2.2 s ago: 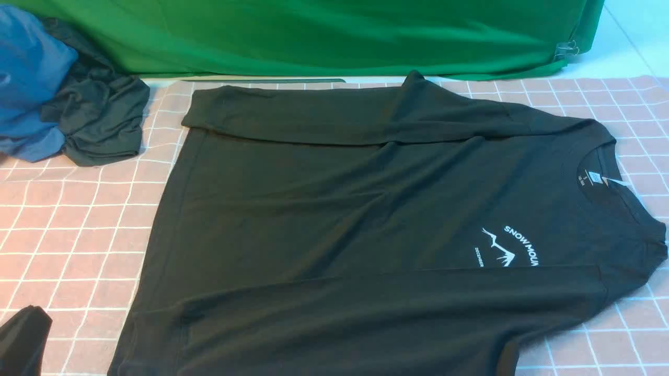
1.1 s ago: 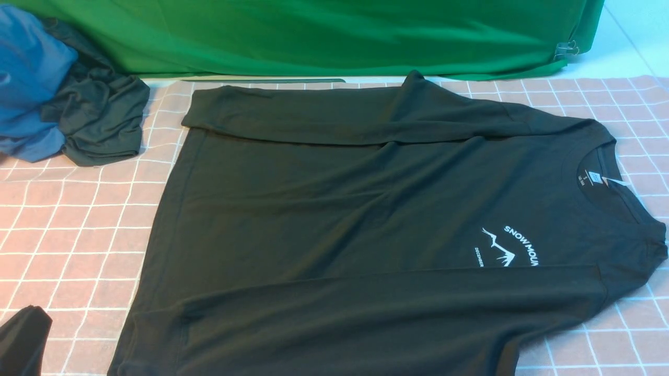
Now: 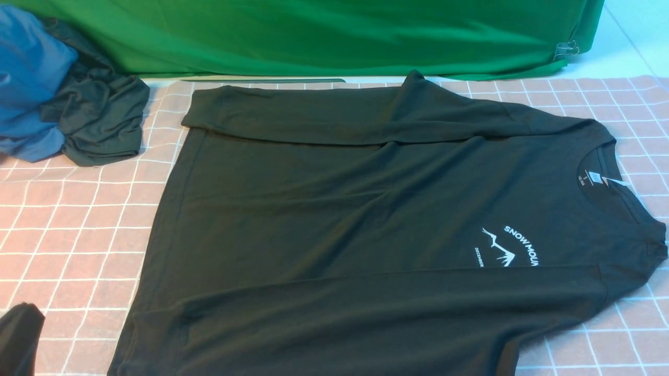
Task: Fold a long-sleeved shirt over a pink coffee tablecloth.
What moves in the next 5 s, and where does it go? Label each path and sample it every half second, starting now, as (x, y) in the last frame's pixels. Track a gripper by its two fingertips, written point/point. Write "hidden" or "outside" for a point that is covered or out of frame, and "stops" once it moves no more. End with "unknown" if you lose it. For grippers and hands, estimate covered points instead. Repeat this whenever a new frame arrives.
robot's left gripper: (26, 318)/(28, 317) outside outside (108, 265)/(110, 265) (127, 319)/(128, 319) (118, 310)/(148, 304) (135, 315)/(172, 308) (144, 321)/(159, 320) (110, 308)/(144, 305) (129, 313)/(167, 309) (147, 318)/(164, 316)
robot's right gripper: outside outside outside outside (590, 251)/(594, 250) (570, 243)/(574, 242) (569, 240)/(573, 239) (567, 239)/(572, 237) stops

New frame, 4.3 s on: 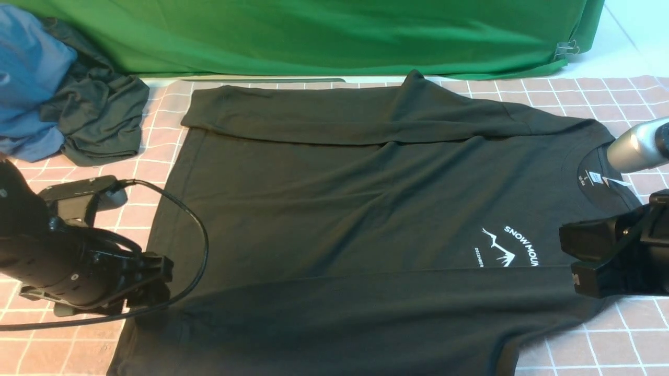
robot's left gripper: (123, 305)/(164, 301) (137, 318)/(172, 314) (149, 321)/(153, 320) (147, 251)/(151, 251) (159, 207)/(162, 207) (169, 174)/(173, 174) (175, 171)/(180, 171) (157, 99)/(188, 89) (172, 97)/(199, 88) (179, 120)/(204, 111) (187, 114)/(189, 114)

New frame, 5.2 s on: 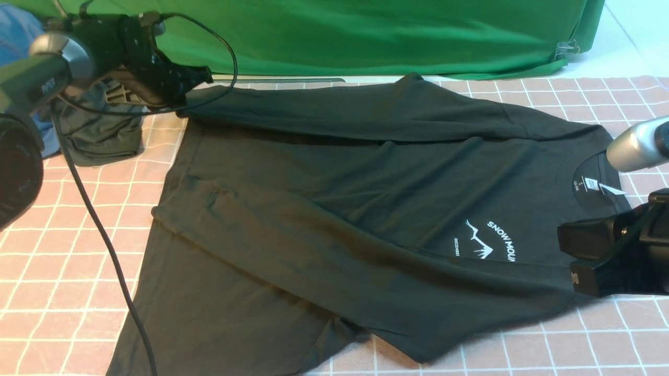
robot's left gripper: (179, 102)/(181, 102) (178, 106)/(180, 105) (171, 117)/(173, 116) (158, 131)/(161, 131) (148, 213)/(150, 213) (142, 220)/(150, 219) (146, 230)/(189, 222) (168, 226)/(188, 222) (170, 222)/(176, 221) (156, 243)/(162, 242) (153, 269)/(159, 268)

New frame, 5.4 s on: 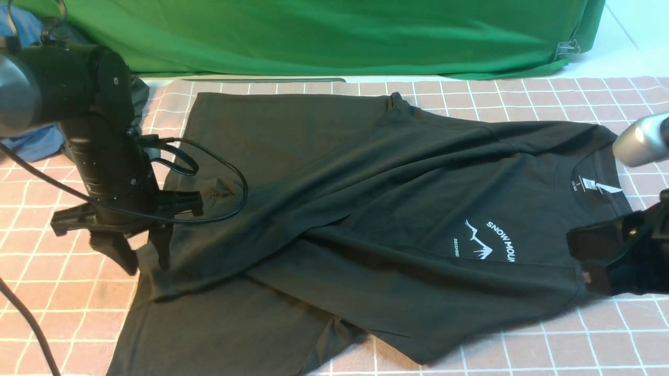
robot's left gripper: (135, 268)/(164, 264) (135, 209)/(140, 207) (117, 234)/(118, 234) (108, 236)/(109, 235) (107, 230)/(109, 229) (107, 236)/(108, 235) (107, 236)/(108, 235) (132, 285)/(134, 285) (150, 319)/(152, 319) outside/(145, 366) (125, 374)/(165, 360)
robot's right gripper: (574, 242)/(589, 237) (659, 168)/outside (594, 122)/(613, 127) (532, 138)/(563, 149) (542, 125)/(554, 129) (564, 109)/(567, 110) (558, 92)/(590, 102) (571, 149)/(578, 149) (486, 333)/(517, 317) (480, 319)/(514, 302) (477, 313)/(511, 296)

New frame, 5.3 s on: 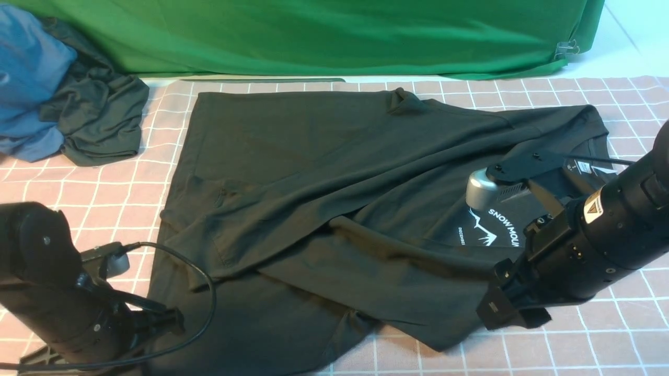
robot's left gripper: outside (113, 355)/(117, 354) (114, 352)/(117, 351) (113, 352)/(116, 351) (95, 363)/(99, 362) (90, 367)/(94, 366) (87, 369)/(92, 368) (101, 245)/(146, 228) (174, 203)/(210, 195) (201, 221)/(218, 219) (193, 168)/(196, 168)
robot's right gripper: (482, 317)/(515, 299) (481, 363)/(516, 346) (423, 355)/(473, 338) (448, 328)/(453, 326) (499, 347)/(502, 345) (511, 362)/(518, 357) outside/(553, 360) outside/(550, 358) outside/(545, 354) (504, 373)/(538, 346) (501, 369)/(534, 343)

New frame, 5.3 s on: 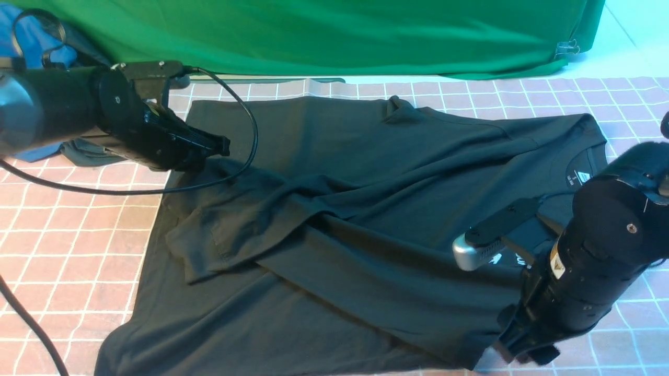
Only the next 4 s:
robot's left gripper: (196, 161)/(199, 161) (180, 155)/(202, 155) (144, 253)/(157, 250) (102, 366)/(123, 360) outside/(149, 357) outside (98, 361)/(103, 360) (97, 351)/(102, 349) (103, 346)/(108, 344)
robot's right gripper: (512, 356)/(546, 329) (548, 320)/(586, 297) (589, 303)/(632, 293) (547, 307)/(594, 299) (546, 305)/(592, 296) (545, 302)/(590, 293) (545, 319)/(592, 312) (529, 325)/(575, 322) (536, 306)/(548, 306)

